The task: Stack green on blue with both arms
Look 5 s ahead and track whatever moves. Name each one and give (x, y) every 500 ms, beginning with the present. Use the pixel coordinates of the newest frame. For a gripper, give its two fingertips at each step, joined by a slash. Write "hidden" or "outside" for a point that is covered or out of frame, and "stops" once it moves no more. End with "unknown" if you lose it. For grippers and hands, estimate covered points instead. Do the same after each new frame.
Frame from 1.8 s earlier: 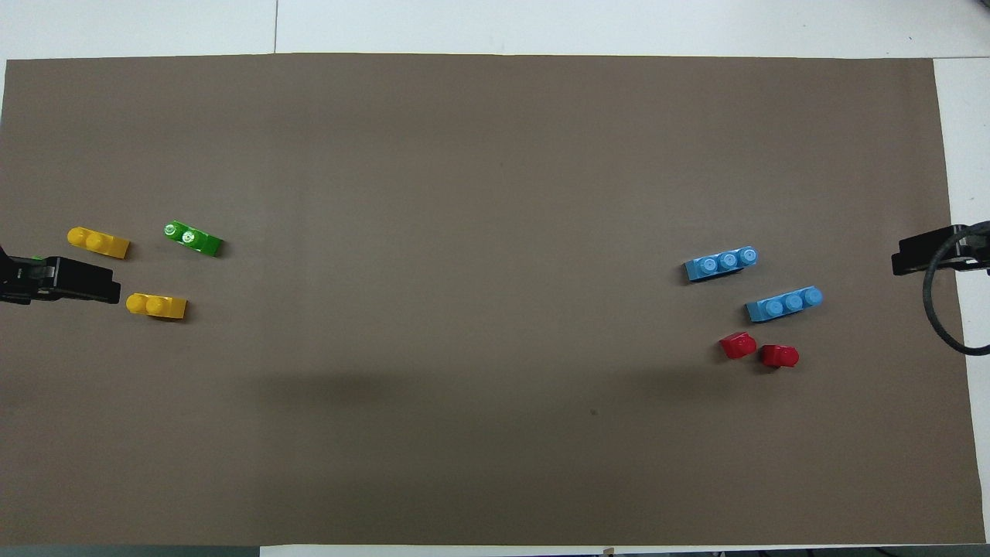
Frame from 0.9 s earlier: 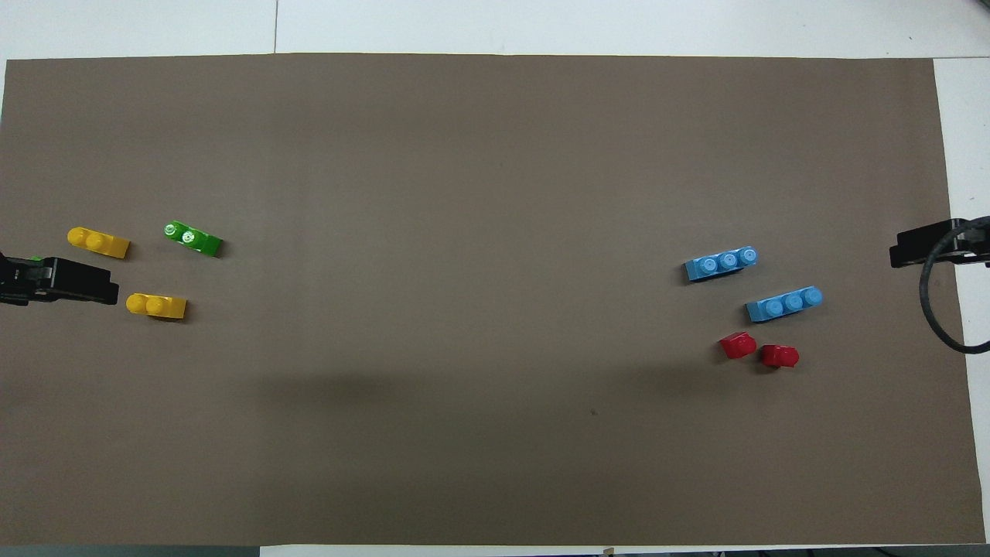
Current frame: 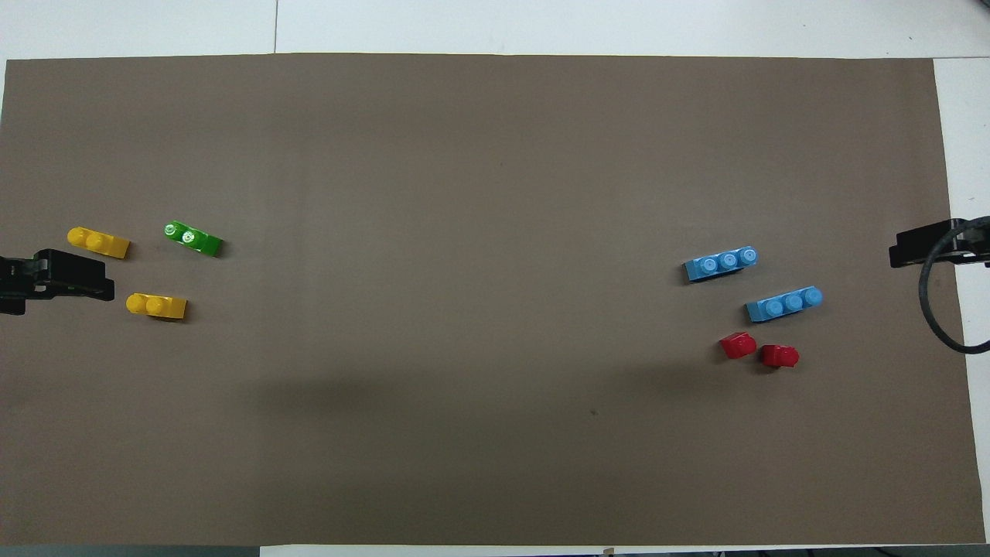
robot's left gripper: (103, 289)/(19, 303) (109, 293)/(31, 332) (101, 269)/(47, 334) (109, 255)/(73, 325) (130, 249)/(98, 314) (159, 231)/(134, 291) (170, 209)/(152, 267) (180, 197)/(163, 252) (177, 194)/(161, 248) (176, 201)/(162, 254) (185, 207)/(170, 258)
robot's right gripper: (987, 256)/(898, 257) (987, 256)/(898, 257) (987, 256)/(898, 257) (927, 254)/(859, 210) (852, 259)/(822, 195) (814, 251)/(794, 190) (789, 261)/(770, 203) (777, 271)/(760, 215) (763, 271)/(749, 217) (742, 285)/(728, 234) (738, 283)/(726, 236)

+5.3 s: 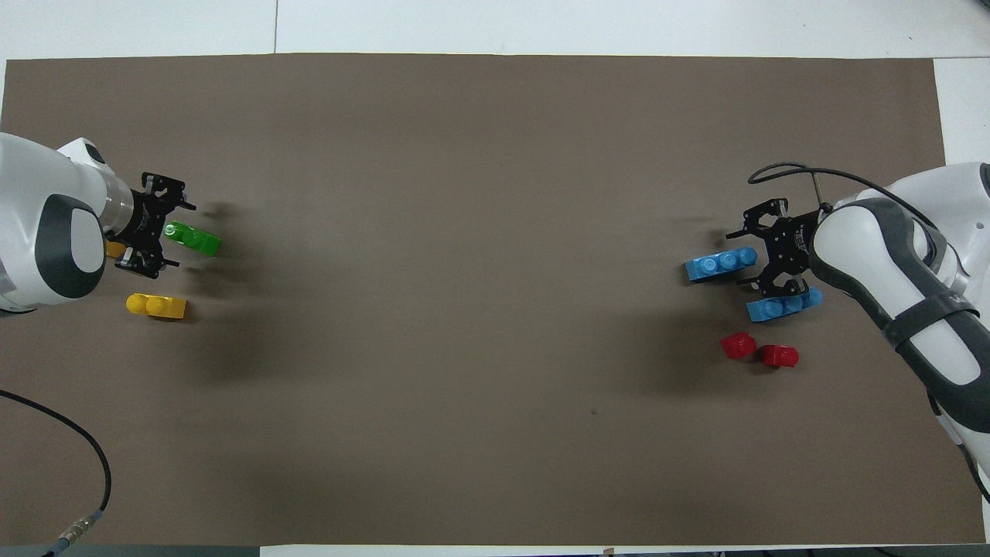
green brick: (193, 238) (193, 238) (193, 237) (196, 233) (204, 231) (240, 239) (298, 254) (361, 272) (405, 294) (441, 317) (454, 325)
blue brick: (721, 263) (721, 263) (719, 254) (680, 238) (569, 237) (497, 273) (490, 294) (485, 312) (480, 320) stops
robot's left gripper: (187, 208)/(172, 259) (185, 216)/(173, 253) (186, 225)/(179, 243) (183, 216)/(176, 235) (194, 216)/(187, 237) (225, 227)/(223, 250) (293, 242)/(293, 265) (348, 262)/(349, 285) (396, 287)/(398, 310) (428, 312)/(431, 335) (440, 313)/(443, 335)
robot's right gripper: (740, 280)/(729, 238) (741, 276)/(734, 243) (735, 269)/(729, 250) (705, 232)/(699, 210) (590, 248)/(586, 224) (514, 283)/(513, 260) (508, 315)/(508, 293) (503, 324)/(503, 303) (495, 333)/(495, 312) stops

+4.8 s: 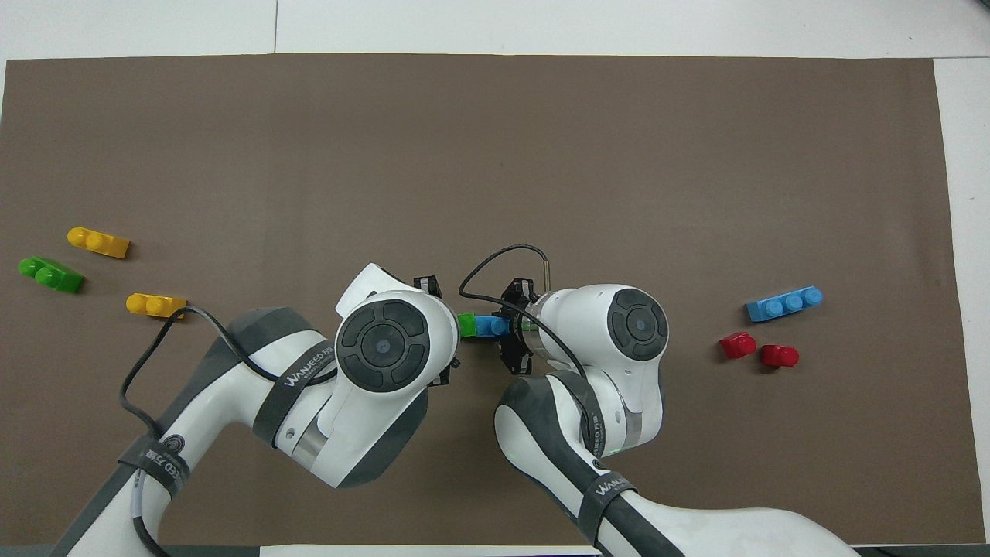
robot's left gripper: (438, 315)/(441, 337) (442, 316)/(445, 337) (447, 317)/(450, 338) (455, 316)/(457, 337) (451, 310)/(453, 338) (409, 270)/(415, 327) (346, 237)/(348, 295) (295, 223)/(287, 281) (255, 214)/(230, 268) (206, 213)/(154, 257) (173, 222)/(101, 248)
robot's right gripper: (496, 336)/(496, 316) (498, 339)/(498, 319) (498, 338)/(499, 317) (498, 338)/(499, 318) (498, 337)/(499, 317) (499, 338)/(499, 317) (516, 338)/(518, 296) (587, 325)/(574, 274) (702, 305)/(661, 263) (791, 277)/(729, 254) (869, 276)/(792, 271)

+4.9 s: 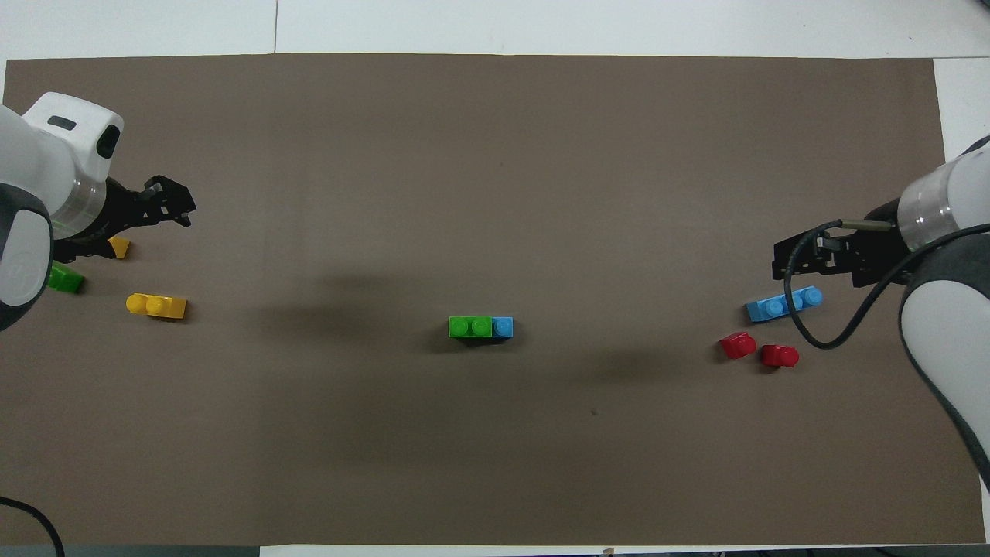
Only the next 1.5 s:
robot's left gripper: (179, 219)/(110, 248) (154, 249)/(74, 268) (142, 261)/(60, 283) (138, 269)/(55, 279)
robot's right gripper: (855, 277)/(780, 271) (914, 275)/(831, 273) (928, 270)/(844, 267) (928, 264)/(844, 259)

